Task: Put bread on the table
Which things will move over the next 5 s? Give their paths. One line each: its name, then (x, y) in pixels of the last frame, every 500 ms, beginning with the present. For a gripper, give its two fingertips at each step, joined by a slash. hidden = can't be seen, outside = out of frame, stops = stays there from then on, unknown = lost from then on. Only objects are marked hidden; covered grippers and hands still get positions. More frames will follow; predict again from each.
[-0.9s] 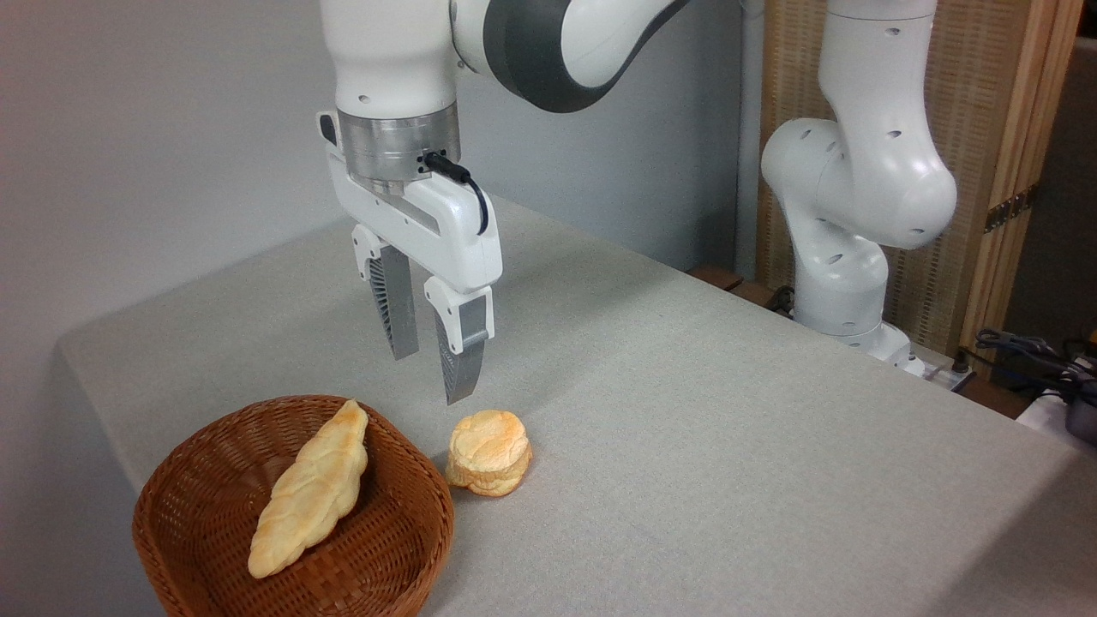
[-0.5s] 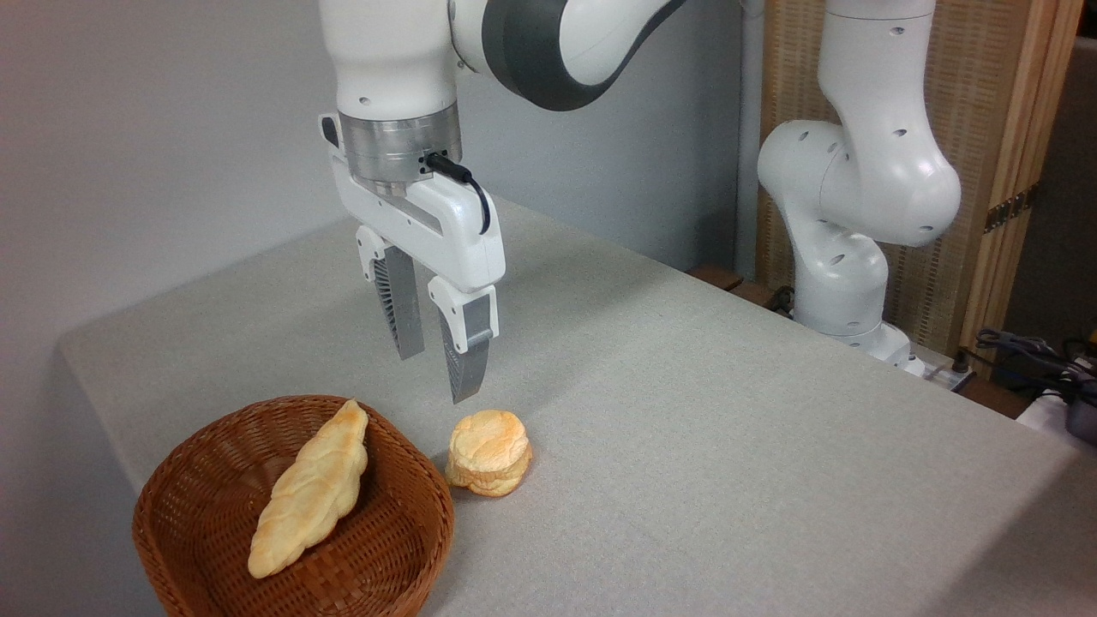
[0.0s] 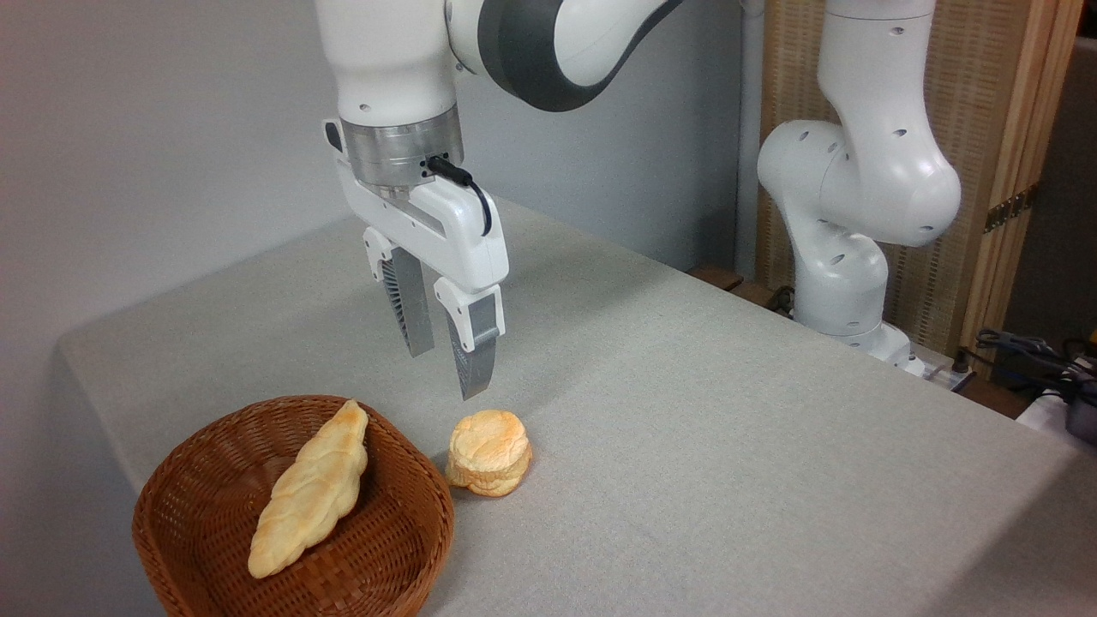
long braided bread: (312, 490) (312, 490) (313, 492) (313, 493) (314, 500) (312, 502) (304, 509) (341, 469) (390, 416) (439, 363) (456, 376)
robot gripper: (422, 351)/(475, 394) (351, 394)/(422, 435) (329, 425)/(396, 467) (307, 456)/(370, 498) (318, 455)/(378, 506) (321, 453)/(376, 505) (326, 462)/(360, 496) (363, 421)/(392, 449) (408, 367)/(436, 392) (453, 314)/(480, 336) (446, 323)/(484, 349)

